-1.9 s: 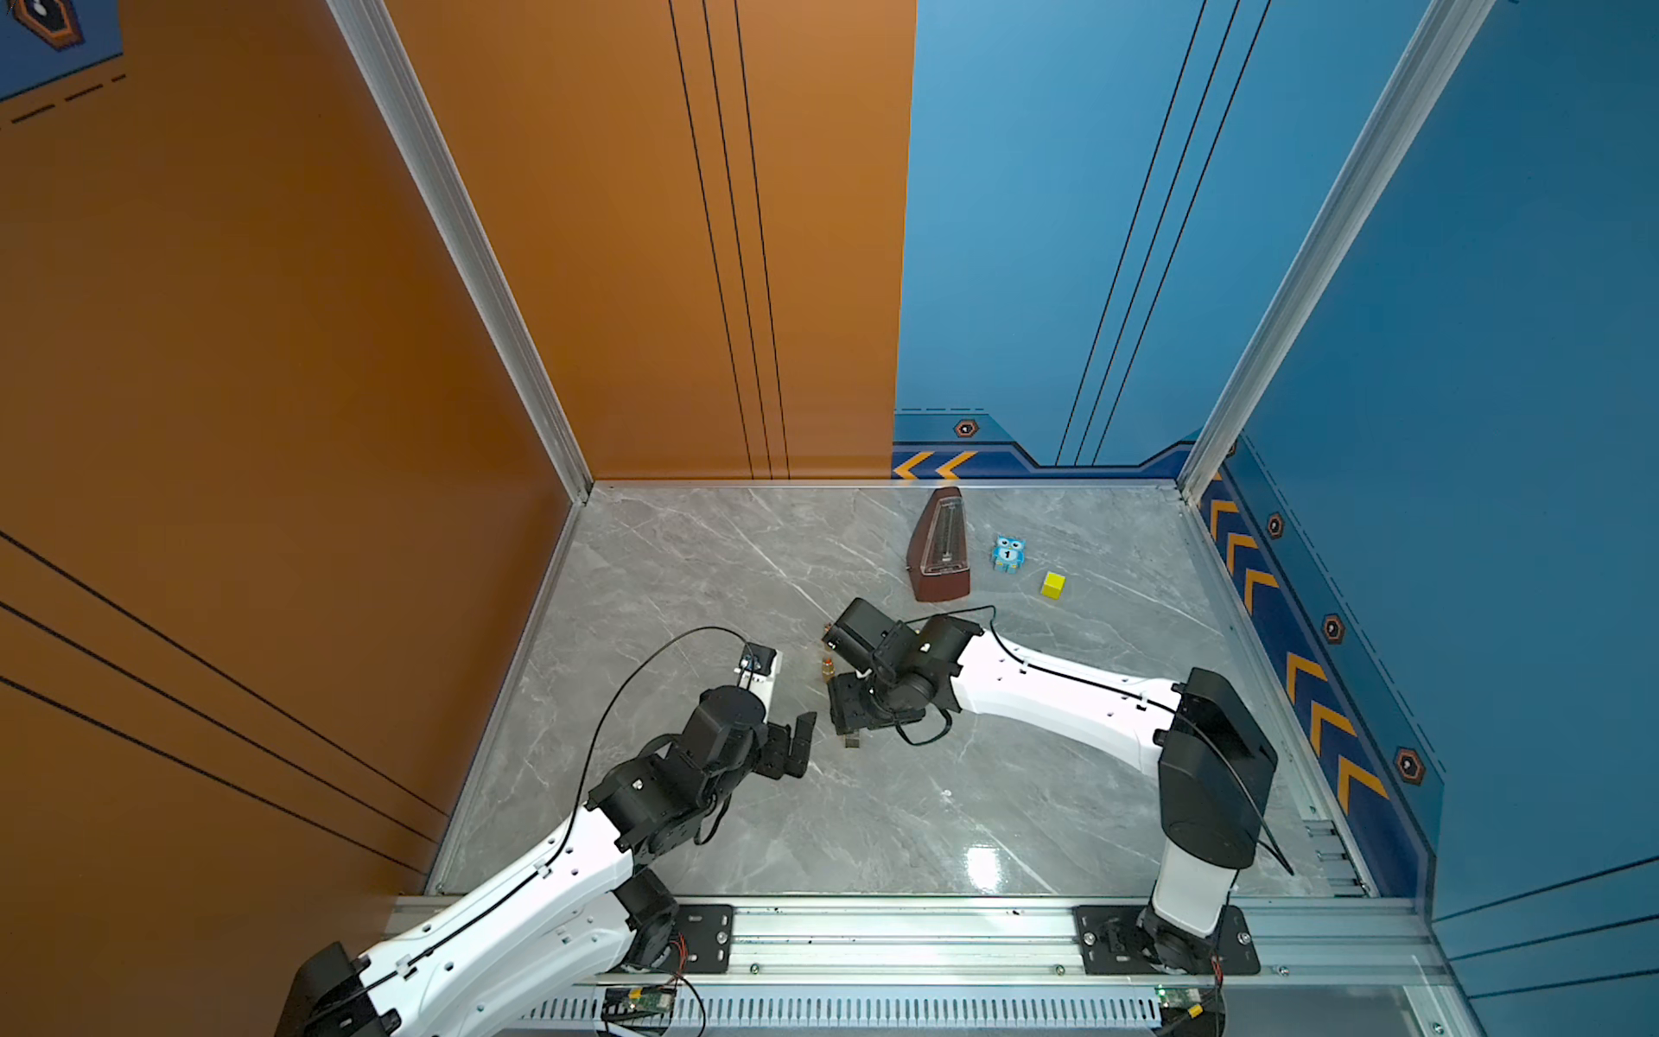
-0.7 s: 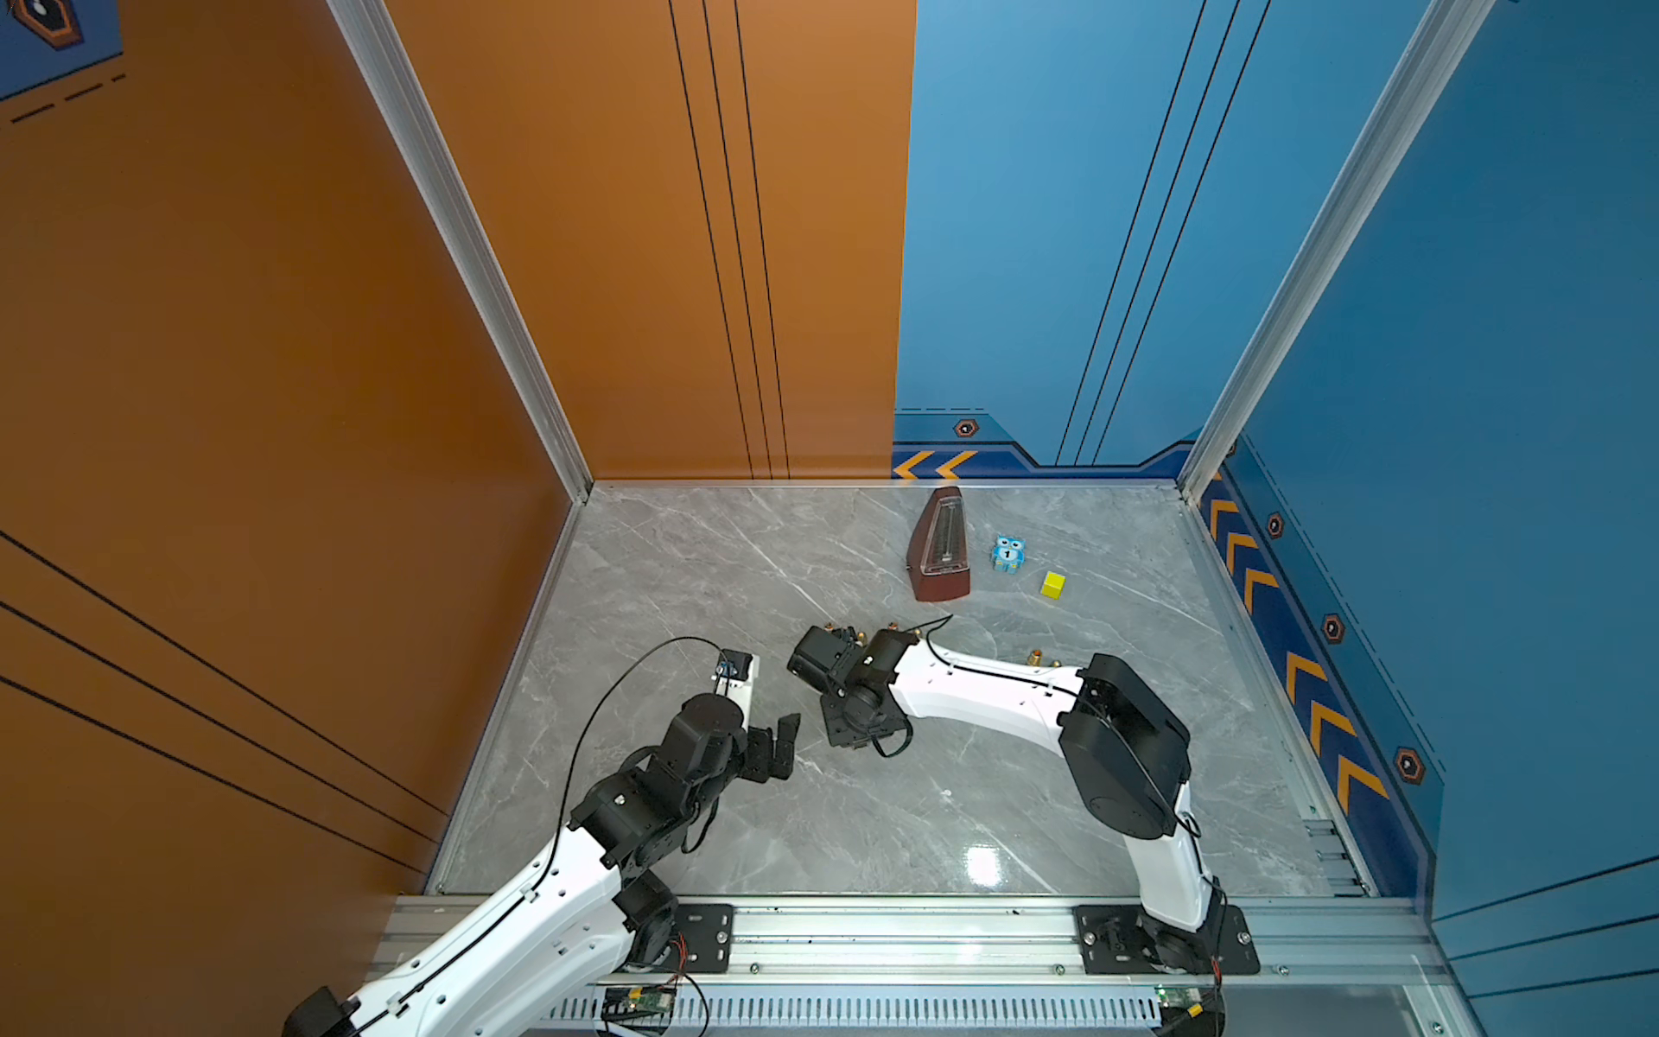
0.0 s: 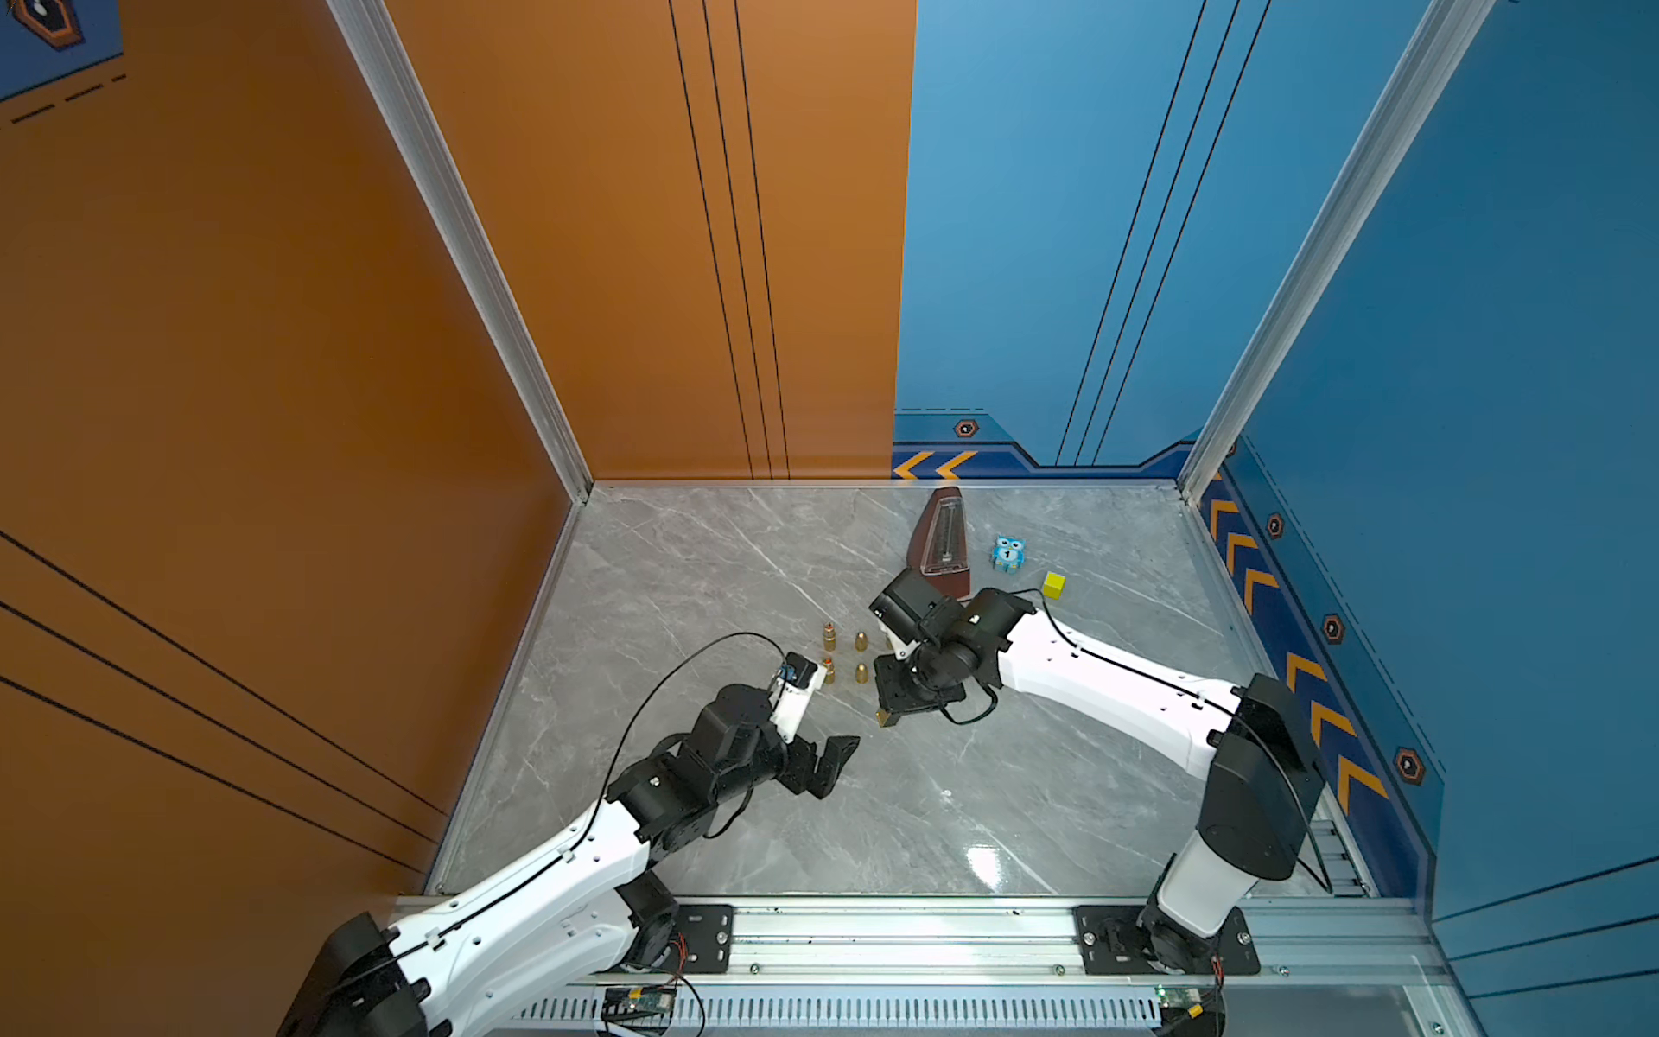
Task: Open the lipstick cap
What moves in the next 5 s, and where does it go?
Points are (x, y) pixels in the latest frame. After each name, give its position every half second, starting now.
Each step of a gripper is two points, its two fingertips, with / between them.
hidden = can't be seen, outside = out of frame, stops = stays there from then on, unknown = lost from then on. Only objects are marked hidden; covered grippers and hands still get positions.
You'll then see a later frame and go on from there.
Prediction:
robot's left gripper: (803, 704)/(857, 742) (866, 712)/(896, 746) (890, 721)/(902, 738) (891, 720)/(902, 735) (890, 717)/(900, 731) (888, 718)/(899, 732) (885, 718)/(896, 732) (874, 721)/(886, 735) (867, 718)/(879, 731) stops
robot's right gripper: (883, 703)/(898, 701) (888, 712)/(901, 712) (885, 717)/(898, 717) (883, 718)/(900, 718) (887, 709)/(911, 706) (891, 707)/(904, 705) (900, 690)/(912, 689) (949, 689)/(963, 688) (971, 742)/(985, 739) (964, 747)/(978, 744) (956, 751)/(985, 746)

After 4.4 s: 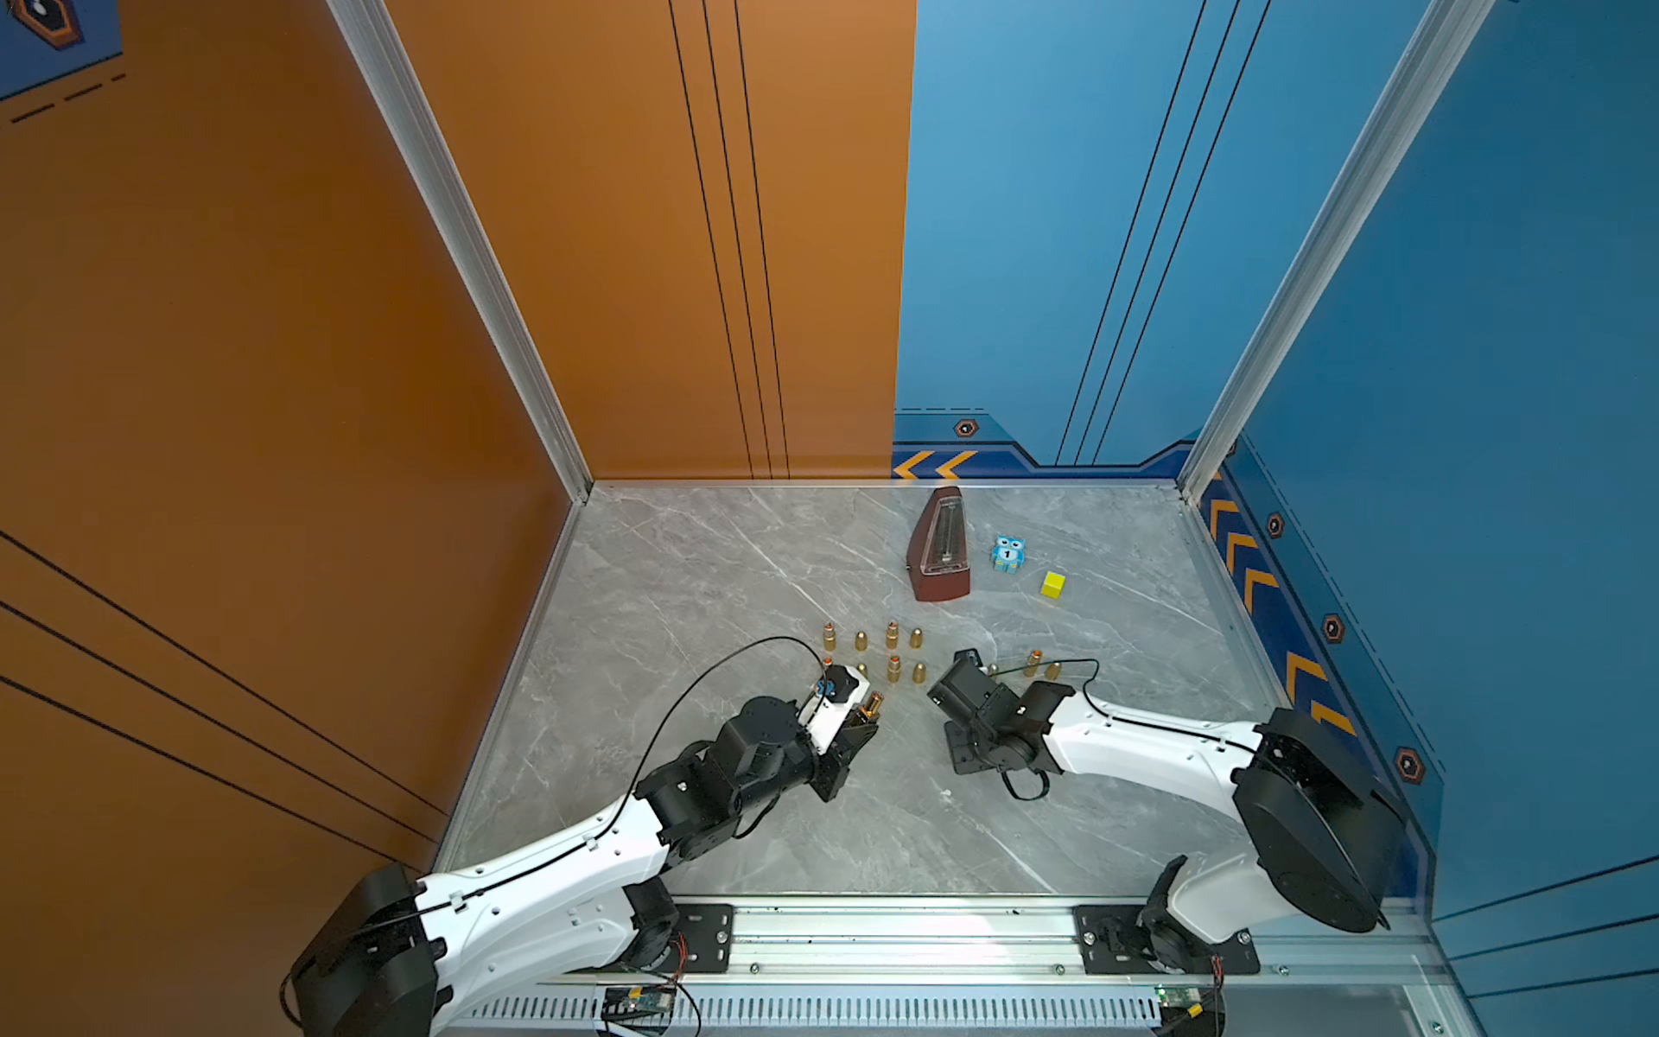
gold lipstick body: (871, 708) (871, 708) (880, 710) (896, 713) (910, 713) (912, 713) hidden hidden hidden hidden hidden
robot's left gripper: (864, 716)/(875, 729) (862, 715)/(874, 727) (866, 720)/(877, 733) (888, 721)/(899, 735) (897, 725)/(907, 739) (900, 721)/(911, 735) (885, 702)/(919, 745) (834, 694)/(887, 739) (815, 702)/(870, 740) stops
robot's right gripper: (965, 744)/(979, 741) (958, 751)/(983, 746) (943, 717)/(982, 713) (908, 710)/(943, 710) (890, 724)/(913, 726) (892, 721)/(904, 723) (909, 712)/(922, 712) (919, 718)/(933, 716) (926, 738)/(940, 735) stops

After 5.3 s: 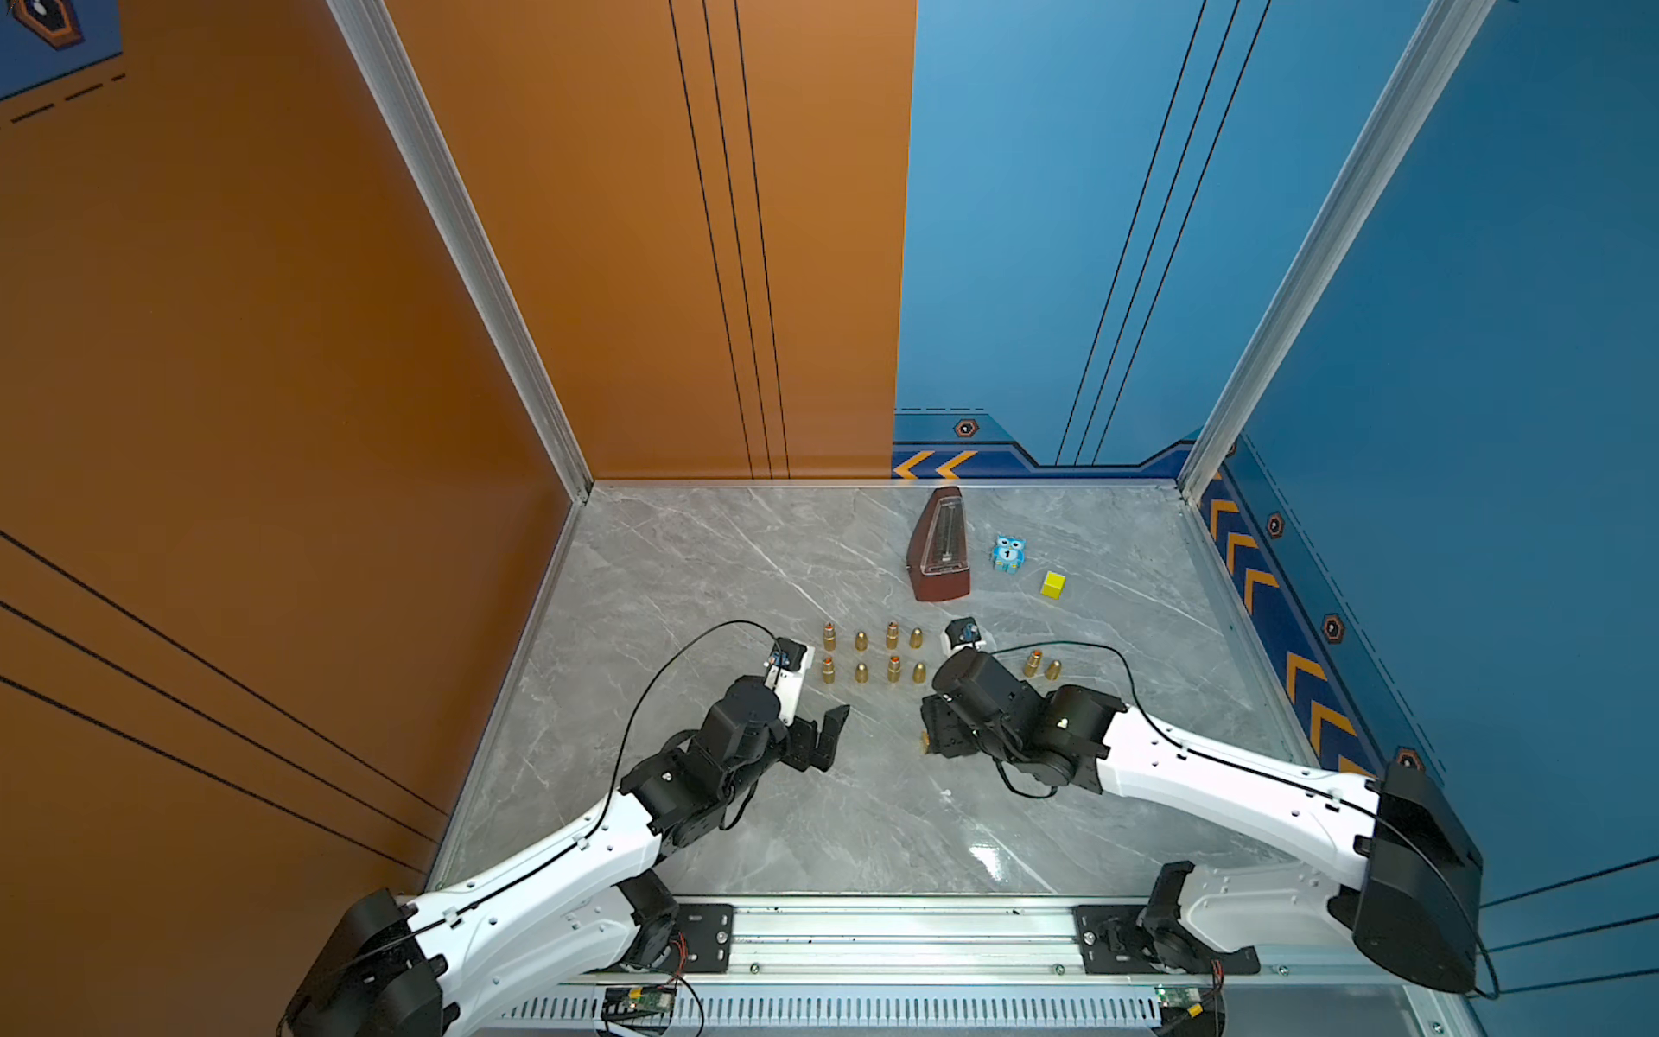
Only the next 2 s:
robot's left gripper: (786, 682)/(846, 709) (666, 637)/(735, 629) (641, 630)/(704, 626) stops
robot's right gripper: (924, 712)/(969, 702) (1079, 644)/(1150, 661) (1120, 633)/(1185, 655) (1085, 628)/(1149, 638) (1083, 619)/(1146, 628)

